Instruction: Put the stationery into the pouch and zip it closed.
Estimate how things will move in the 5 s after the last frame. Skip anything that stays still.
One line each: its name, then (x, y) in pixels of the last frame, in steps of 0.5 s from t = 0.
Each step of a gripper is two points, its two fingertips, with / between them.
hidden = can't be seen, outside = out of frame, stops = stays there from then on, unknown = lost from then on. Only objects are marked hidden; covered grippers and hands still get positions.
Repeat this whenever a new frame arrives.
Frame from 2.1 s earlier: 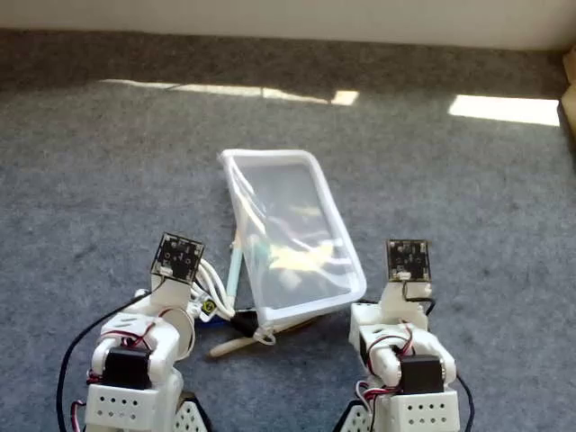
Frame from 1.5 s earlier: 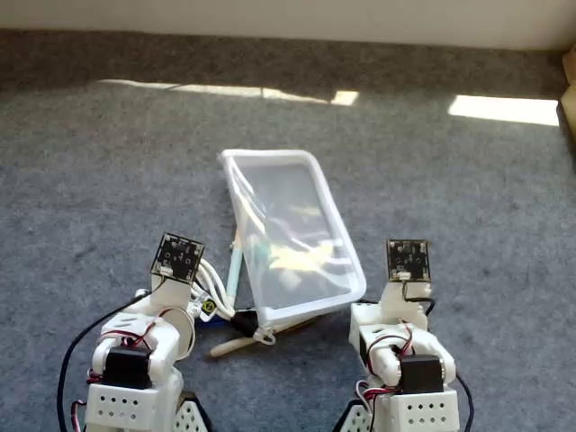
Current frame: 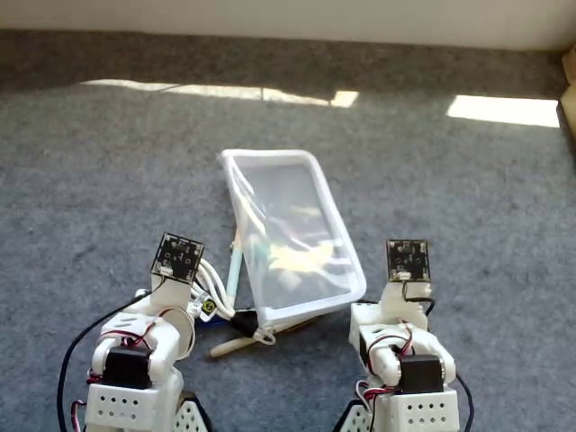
translucent zipper pouch: (292, 235) (292, 235) (292, 235) (292, 234) (292, 233) (291, 216) (289, 198) (287, 187) stops
left gripper: (176, 295)/(184, 297) (176, 295)/(183, 297) (129, 283)/(137, 283) (121, 284)/(129, 283) (113, 284)/(121, 283) stops
right gripper: (389, 304)/(397, 304) (389, 304)/(397, 304) (389, 304)/(397, 304) (360, 305)/(368, 304) (332, 306)/(340, 303) (314, 287)/(323, 284) (314, 266)/(322, 263) (319, 251)/(327, 249) (271, 267)/(283, 265) (248, 273)/(266, 274) (248, 281)/(278, 287)

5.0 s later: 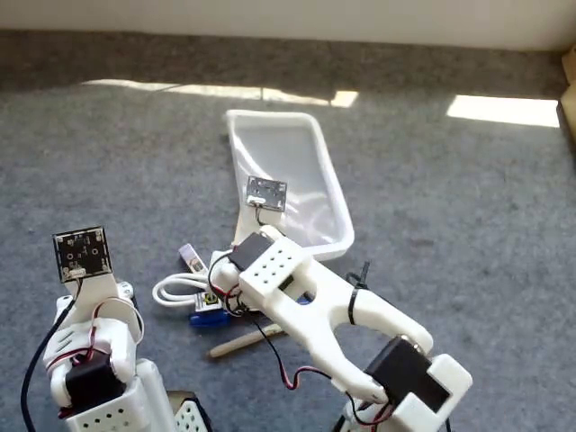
translucent zipper pouch: (289, 188) (289, 187) (290, 189) (290, 188) (279, 180) (284, 176) (284, 179) (285, 179) (286, 185) (287, 190) (287, 190)
coiled white cable: (205, 291) (204, 291) (211, 297) (216, 301) (222, 311) (244, 314) (254, 323) (259, 323) (267, 339) (274, 353) (274, 353)
left gripper: (109, 284)/(117, 283) (109, 284)/(117, 283) (108, 284)/(116, 283) (109, 284)/(117, 283) (109, 284)/(117, 283) (109, 282)/(124, 280) (113, 272)/(160, 265) (136, 258)/(195, 255) (160, 246)/(218, 248) (168, 237)/(226, 240) (124, 238)/(182, 228)
right gripper: (248, 281)/(278, 287) (248, 282)/(280, 292) (251, 285)/(275, 293) (252, 284)/(270, 289) (248, 274)/(265, 276) (255, 269)/(272, 265) (260, 282)/(275, 273) (258, 280)/(276, 268) (258, 277)/(285, 261) (258, 278)/(292, 258) (256, 297)/(292, 277)

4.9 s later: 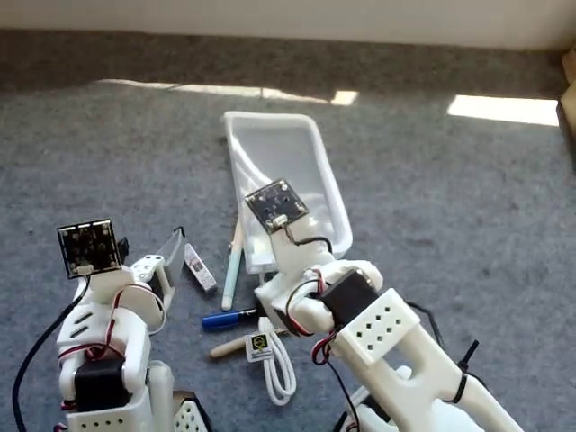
translucent zipper pouch: (287, 190) (287, 190) (286, 189) (285, 189) (285, 189) (283, 187) (272, 175) (273, 177) (275, 180) (276, 183) (277, 188)
coiled white cable: (274, 353) (274, 353) (276, 350) (276, 348) (276, 348) (276, 340) (269, 309) (273, 313) (277, 317) (281, 321) (281, 321)
left gripper: (124, 238)/(182, 228) (125, 239)/(182, 229) (125, 239)/(182, 229) (125, 239)/(182, 229) (125, 239)/(182, 229) (126, 242)/(183, 231) (131, 253)/(191, 241) (147, 246)/(204, 240) (163, 239)/(218, 238) (179, 232)/(231, 237) (183, 241)/(238, 250)
right gripper: (257, 293)/(293, 273) (251, 311)/(284, 294) (250, 312)/(281, 298) (249, 311)/(278, 297) (250, 311)/(275, 300) (249, 302)/(265, 294) (239, 261)/(253, 251) (242, 268)/(257, 258) (246, 275)/(261, 265) (249, 283)/(265, 272) (249, 283)/(265, 272)

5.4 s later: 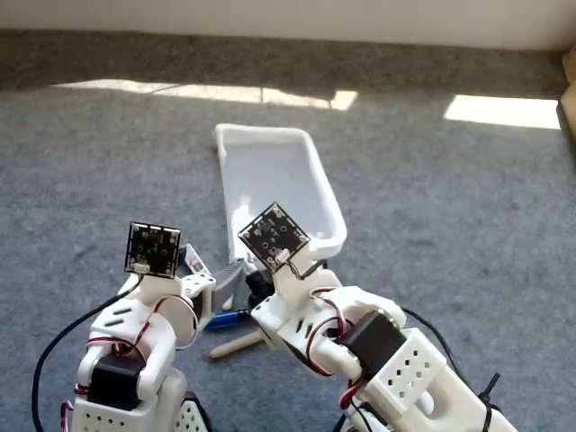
translucent zipper pouch: (278, 193) (278, 193) (273, 191) (259, 194) (236, 190) (236, 194) (241, 199) (239, 203) (227, 203) (216, 203) (195, 205)
coiled white cable: (281, 321) (281, 321) (281, 323) (289, 313) (328, 295) (334, 294) (331, 299) (322, 303) (307, 305) (292, 308) (278, 288)
left gripper: (186, 248)/(244, 261) (189, 251)/(242, 262) (188, 250)/(233, 255) (185, 251)/(203, 254) (171, 248)/(180, 249) (169, 250)/(177, 251) (171, 253)/(179, 254) (166, 252)/(174, 253) (152, 243)/(160, 244) (137, 234)/(145, 235) (120, 222)/(128, 222)
right gripper: (249, 283)/(265, 272) (249, 283)/(264, 272) (248, 285)/(263, 274) (259, 278)/(274, 268) (296, 253)/(311, 244) (301, 253)/(317, 245) (298, 261)/(313, 252) (301, 261)/(319, 251) (312, 249)/(341, 238) (323, 236)/(362, 224) (319, 242)/(361, 230)

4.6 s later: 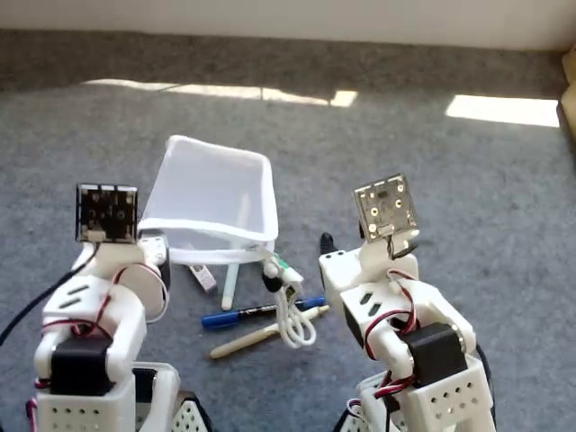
translucent zipper pouch: (213, 203) (190, 206) (166, 208) (143, 209) (133, 210) (143, 209) (160, 207) (177, 206) (182, 205) (183, 194) (183, 176)
coiled white cable: (289, 309) (275, 282) (258, 259) (227, 250) (214, 248) (223, 251) (239, 256) (254, 261) (259, 262) (258, 251) (255, 234)
green and white glue stick: (275, 266) (275, 266) (275, 266) (275, 266) (275, 266) (282, 263) (294, 258) (306, 253) (309, 228) (289, 206) (256, 190)
left gripper: (134, 232)/(142, 233) (117, 219)/(125, 220) (99, 209)/(106, 209) (78, 213)/(85, 211) (69, 214)/(76, 212) (78, 212)/(85, 210) (92, 210)/(99, 208) (106, 207)/(113, 206) (112, 205)/(119, 205) (115, 195)/(122, 195) (118, 180)/(125, 180)
right gripper: (325, 234)/(366, 221) (317, 244)/(360, 232) (304, 253)/(346, 241) (264, 263)/(302, 242) (255, 271)/(285, 249) (267, 269)/(292, 251) (279, 260)/(303, 245) (292, 250)/(314, 240) (292, 223)/(318, 215) (270, 201)/(300, 191) (235, 185)/(267, 173)

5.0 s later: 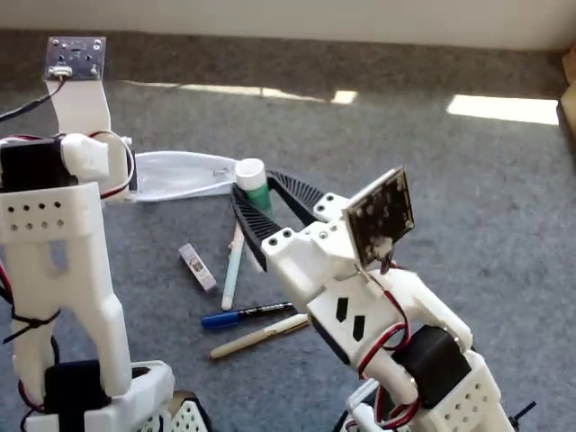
translucent zipper pouch: (183, 176) (184, 171) (186, 172) (186, 175) (185, 177) (184, 180) (184, 182) (185, 184) (186, 186) (187, 189) (186, 192)
coiled white cable: (255, 234) (255, 217) (256, 214) (255, 218) (253, 222) (252, 226) (251, 230) (251, 234) (250, 236) (250, 239) (253, 243)
green and white glue stick: (256, 190) (219, 171) (219, 165) (209, 161) (199, 157) (195, 160) (199, 171) (201, 182) (194, 187) (185, 191) (163, 191)
right gripper: (235, 185)/(267, 173) (197, 165)/(232, 147) (197, 162)/(236, 143) (189, 156)/(224, 139) (181, 150)/(212, 135) (179, 152)/(208, 138) (187, 167)/(215, 151) (193, 180)/(221, 162) (195, 190)/(225, 166) (195, 201)/(229, 171) (190, 213)/(229, 178)

